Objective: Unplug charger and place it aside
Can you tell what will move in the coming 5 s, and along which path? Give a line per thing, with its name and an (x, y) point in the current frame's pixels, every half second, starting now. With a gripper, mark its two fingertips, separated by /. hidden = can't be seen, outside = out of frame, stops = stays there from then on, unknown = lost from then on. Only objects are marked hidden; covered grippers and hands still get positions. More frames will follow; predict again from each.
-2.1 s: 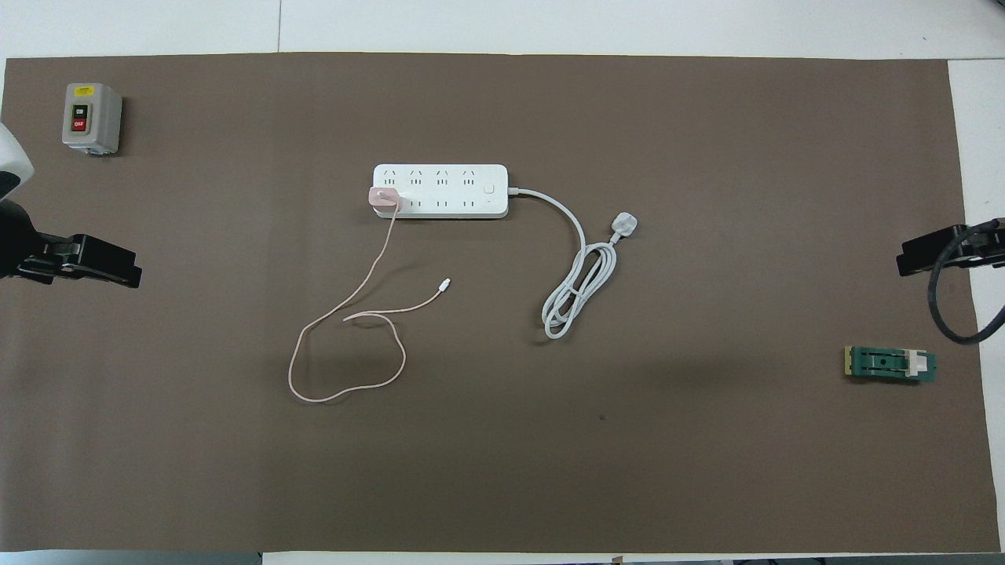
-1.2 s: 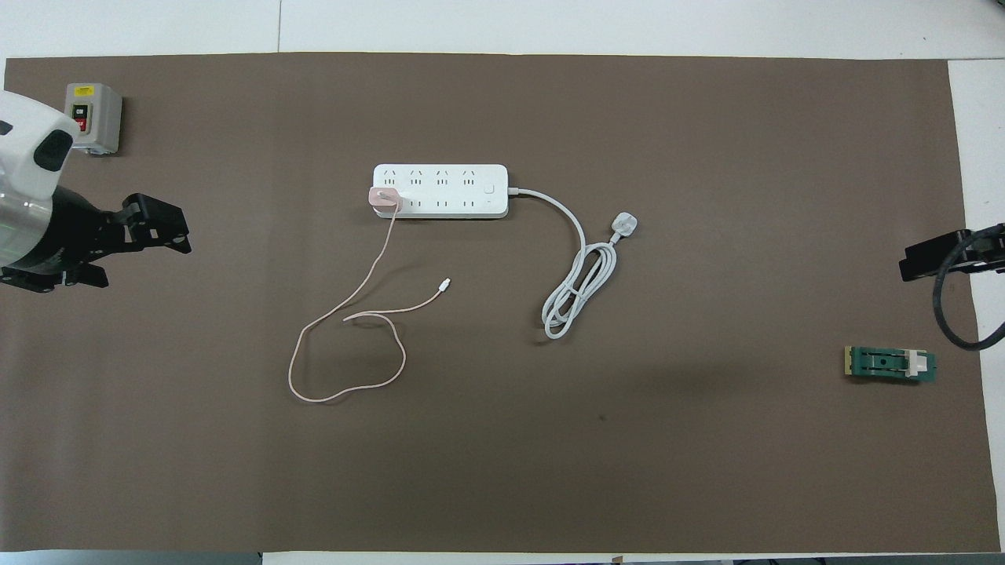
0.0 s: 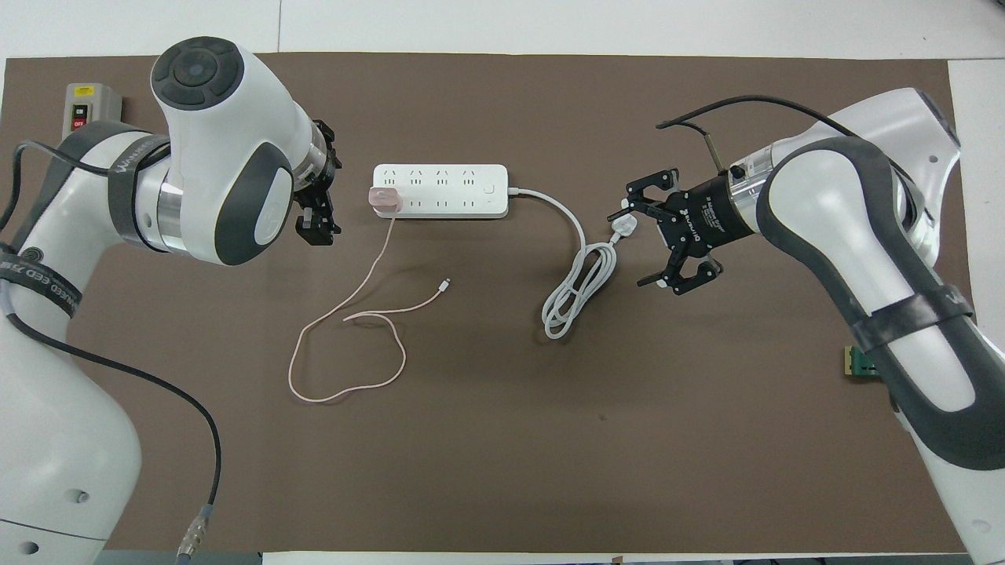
pink charger with cable: (383, 196) (383, 196) hidden hidden (383, 196) (383, 196) (383, 196) (382, 197) (378, 201) (375, 204) (335, 226)
robot's left gripper: (332, 168)/(332, 227) (347, 173)/(349, 229) (392, 177)/(395, 231) (392, 171)/(396, 225) (384, 173)/(388, 224) (386, 187)/(387, 214) (386, 192)/(387, 209) (386, 191)/(386, 209) (377, 188)/(376, 207) (376, 193)/(373, 212) (343, 221)/(331, 236)
robot's right gripper: (641, 279)/(613, 221) (538, 251)/(526, 193) (495, 233)/(488, 180) (485, 226)/(476, 174) (489, 220)/(481, 168) (492, 216)/(484, 165) (490, 215)/(483, 166) (491, 215)/(483, 166) (490, 215)/(483, 166) (484, 215)/(476, 164) (487, 206)/(478, 152)

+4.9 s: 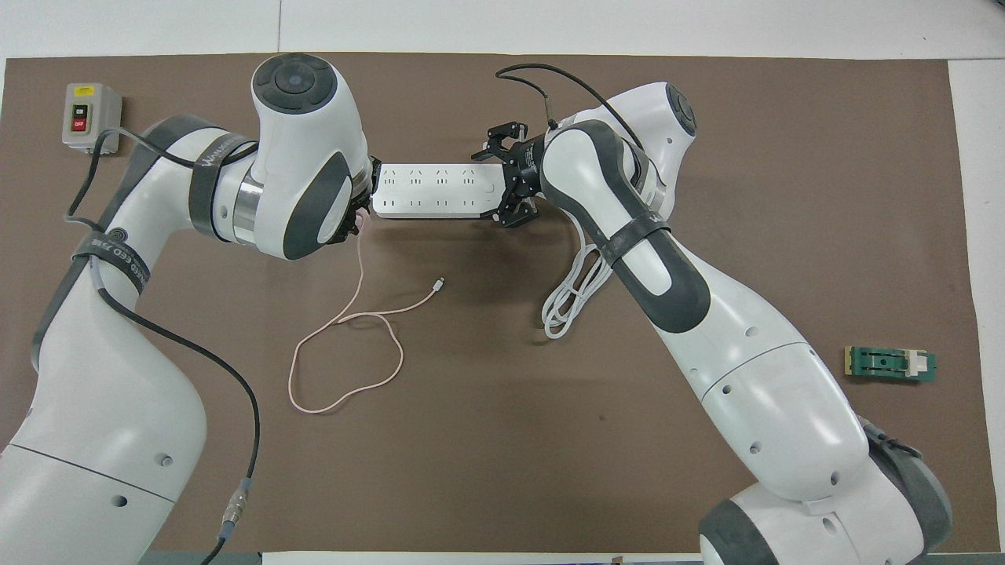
pink charger with cable: (356, 213) (287, 253) (256, 270) (245, 272) stops
robot's left gripper: (361, 211)/(351, 227) (296, 250)/(279, 261) (263, 266)/(223, 285) (217, 251)/(154, 275) (168, 253)/(93, 283) (139, 272)/(56, 297) (136, 271)/(51, 288) (144, 265)/(61, 280) (160, 258)/(81, 264) (161, 241)/(82, 247) (151, 261)/(72, 268)
robot's right gripper: (483, 213)/(475, 160) (526, 188)/(514, 131) (627, 204)/(592, 149) (809, 203)/(742, 174) (941, 178)/(861, 185) outside/(942, 236) outside/(948, 266) outside/(944, 259) stops

